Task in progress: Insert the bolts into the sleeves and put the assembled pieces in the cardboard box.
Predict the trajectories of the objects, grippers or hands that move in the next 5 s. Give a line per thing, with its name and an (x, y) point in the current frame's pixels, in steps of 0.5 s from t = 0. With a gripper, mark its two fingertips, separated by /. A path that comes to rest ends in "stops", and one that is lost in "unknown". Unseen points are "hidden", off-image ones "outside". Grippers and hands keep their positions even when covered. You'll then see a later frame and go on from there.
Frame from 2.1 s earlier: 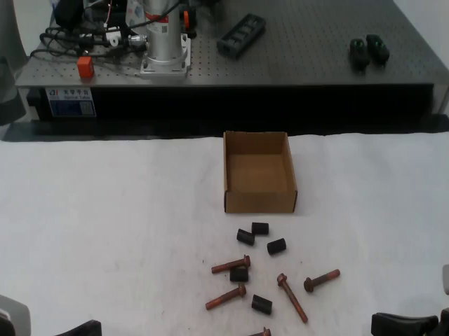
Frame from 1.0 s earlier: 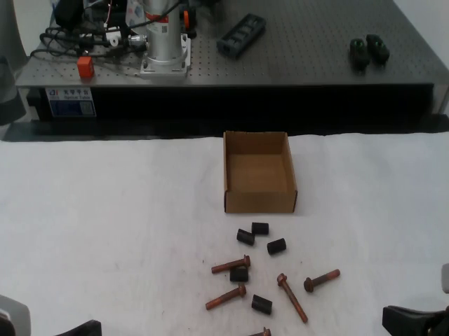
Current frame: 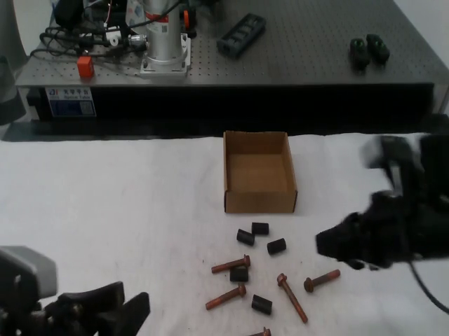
rusty bolt: (293, 298) (293, 298) (290, 291) (345, 242) (375, 282) (378, 295) (372, 277) (350, 200) (318, 158) (305, 180) (288, 232)
black sleeve: (276, 246) (276, 246) (276, 246) (276, 246) (276, 246) (277, 247) (274, 234) (264, 190) (289, 228) (293, 218) (291, 218)
left gripper: (120, 290)/(146, 301) (148, 287)/(172, 301) (181, 290)/(196, 302) (233, 243)/(238, 258) (266, 235)/(271, 251) (273, 239)/(278, 252) (272, 229)/(276, 240) (262, 187)/(267, 198) (288, 228)/(298, 244) (292, 217)/(302, 231) (290, 216)/(301, 228)
right gripper: (318, 245)/(330, 239) (292, 292)/(307, 281) (286, 295)/(297, 288) (339, 239)/(347, 233) (366, 276)/(375, 268) (368, 289)/(377, 281) (363, 271)/(372, 264) (343, 195)/(350, 191) (311, 151)/(319, 149) (301, 164)/(310, 163) (296, 184)/(309, 189)

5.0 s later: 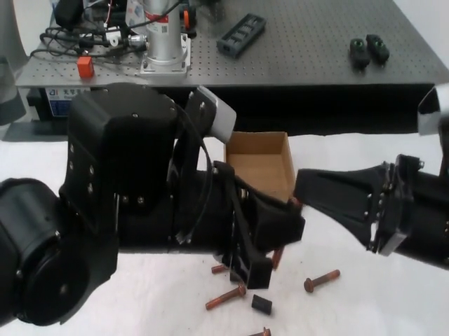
rusty bolt: (288, 232) (262, 114) (272, 152) (280, 171) (281, 171) (281, 171) (281, 171) (281, 171) hidden hidden hidden
rusty bolt: (322, 281) (322, 281) (322, 281) (322, 281) (322, 281) (322, 281) (320, 276) (323, 274) (353, 301) (372, 315) (371, 313)
black sleeve: (291, 218) (262, 106) (272, 144) (279, 166) (280, 165) (280, 165) (280, 165) (280, 165) hidden hidden hidden
left gripper: (290, 216)/(301, 228) (260, 103)/(269, 108) (267, 143)/(277, 145) (250, 121)/(268, 124) (193, 126)/(211, 131) (145, 168)/(163, 182) (166, 217)/(181, 237) (217, 264)/(227, 285) (247, 284)/(250, 307) (265, 292)/(263, 314) (263, 285)/(262, 300)
right gripper: (296, 184)/(309, 189) (366, 249)/(374, 245) (385, 313)/(391, 307) (365, 285)/(366, 275) (333, 285)/(330, 268) (321, 288)/(319, 273) (318, 279)/(320, 270) (319, 275)/(326, 268) (347, 304)/(355, 297) (363, 320)/(372, 312) (362, 316)/(371, 309)

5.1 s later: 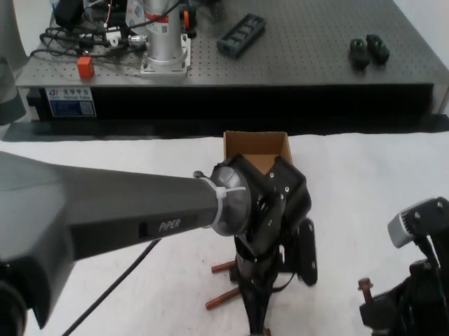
rusty bolt: (371, 312) (325, 174) (303, 170) (299, 180) (291, 164) (274, 120) (272, 128) (272, 175) (272, 176) (272, 176) hidden
black sleeve: hidden (272, 230) (286, 225) (285, 222) (280, 191) (274, 113) hidden (271, 172) (271, 173) (271, 173) hidden
left gripper: (263, 284)/(262, 297) (270, 228)/(280, 239) (285, 222)/(296, 236) (284, 220)/(294, 233) (279, 189)/(289, 199) (270, 109)/(283, 114) (266, 118)/(278, 121) (253, 147)/(272, 148) (210, 67)/(229, 71) (156, 144)/(174, 150) (143, 160)/(159, 171)
right gripper: (362, 316)/(371, 308) (316, 174)/(324, 171) (295, 166)/(304, 166) (297, 183)/(307, 183) (323, 187)/(333, 188) (386, 189)/(394, 187) (380, 232)/(387, 228) (370, 237)/(377, 231) (324, 247)/(329, 237) (277, 239)/(284, 225) (269, 237)/(274, 224)

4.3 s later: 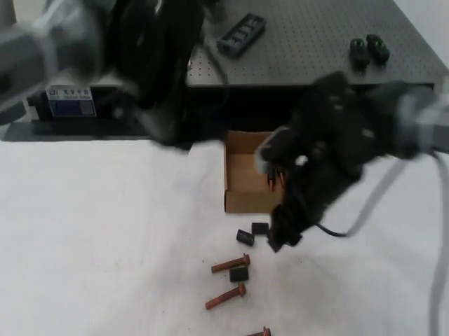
rusty bolt: (255, 335) (255, 335) (255, 335) (255, 335) hidden hidden hidden (295, 213) (304, 210) (317, 207) (324, 210)
black sleeve: (260, 228) hidden hidden (302, 234) (351, 274) (385, 309) (386, 310) hidden hidden (311, 267) (321, 235)
black sleeve: (246, 237) (244, 241) (241, 244) (241, 245) hidden hidden hidden (241, 245) stops
left gripper: (161, 137)/(180, 142) (148, 154)/(165, 163) (136, 170)/(150, 184) (168, 212)/(177, 229) (231, 287)/(237, 303) (260, 329)/(264, 335) (256, 331)/(260, 335) (277, 251)/(283, 258) (301, 194)/(310, 202) (316, 188)/(328, 195) (309, 177)/(338, 197)
right gripper: (280, 239)/(288, 225) (272, 238)/(278, 225) (264, 236)/(268, 224) (284, 238)/(288, 227) (348, 280)/(353, 269) (381, 317)/(389, 305) (381, 318)/(390, 306) (351, 329)/(358, 324) (321, 310)/(327, 308) (305, 266)/(312, 260) (315, 237)/(323, 230)

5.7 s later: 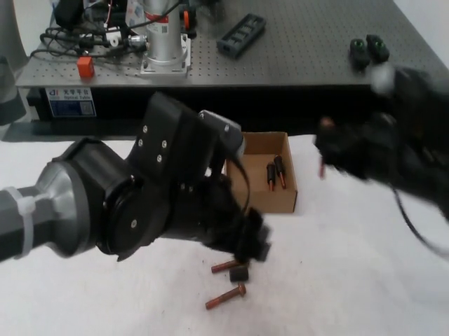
rusty bolt: (325, 148) (272, 149) (261, 165) (259, 176) (259, 176) (259, 176) hidden hidden hidden (259, 176) (259, 176)
rusty bolt: (226, 297) (226, 297) (226, 297) (226, 296) (214, 281) (161, 236) (143, 248) (154, 244) (195, 187) (222, 157) (225, 163)
black sleeve: (324, 141) (270, 142) (259, 159) (257, 171) (257, 171) (257, 171) hidden hidden hidden (257, 171) (257, 171)
black sleeve: hidden (241, 245) (241, 245) (241, 245) hidden (242, 242) (243, 239) (246, 227) (259, 264) (251, 267) (222, 226)
left gripper: (250, 221)/(264, 244) (230, 277)/(238, 296) (224, 290)/(231, 305) (222, 290)/(227, 304) (212, 276)/(217, 286) (160, 227)/(167, 235) (144, 233)/(153, 241) (152, 226)/(161, 233) (195, 171)/(203, 177) (223, 142)/(229, 147) (227, 146)/(234, 151)
right gripper: (318, 142)/(328, 137) (265, 144)/(275, 140) (264, 116)/(276, 111) (274, 86)/(287, 79) (278, 114)/(290, 103) (265, 203)/(278, 190) (237, 248)/(248, 233) (243, 232)/(250, 222) (252, 266)/(260, 258) (243, 266)/(251, 260) (215, 224)/(222, 220)

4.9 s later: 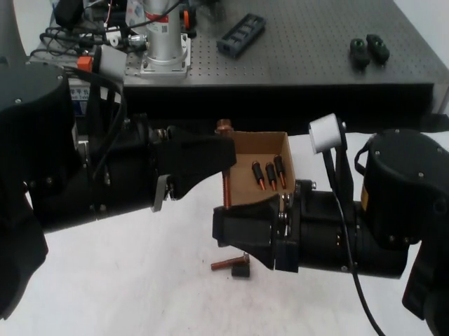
rusty bolt: (225, 165) (225, 158) (229, 155) (227, 162) (227, 163) (228, 170) (240, 181) (273, 119) (253, 157) hidden hidden
black sleeve: (222, 227) (222, 221) (226, 219) (230, 228) (229, 221) (229, 207) (239, 170) (273, 110) (250, 149) hidden hidden
black sleeve: (241, 270) (241, 270) (241, 270) (241, 270) (241, 270) (241, 270) (241, 270) (241, 270) (241, 270) (241, 270) (241, 284)
left gripper: (227, 148)/(234, 153) (227, 141)/(234, 146) (230, 138)/(237, 143) (229, 144)/(235, 149) (229, 146)/(235, 150) (229, 148)/(238, 153) (223, 162)/(243, 170) (202, 198)/(228, 211) (208, 231)/(220, 249) (226, 229)/(227, 245) (232, 254)/(235, 268)
right gripper: (215, 225)/(222, 221) (215, 218)/(222, 215) (219, 217)/(226, 213) (222, 226)/(230, 222) (222, 219)/(229, 215) (221, 205)/(229, 202) (232, 170)/(240, 166) (266, 113)/(277, 108) (248, 146)/(260, 141) (262, 116)/(278, 110) (290, 134)/(302, 125)

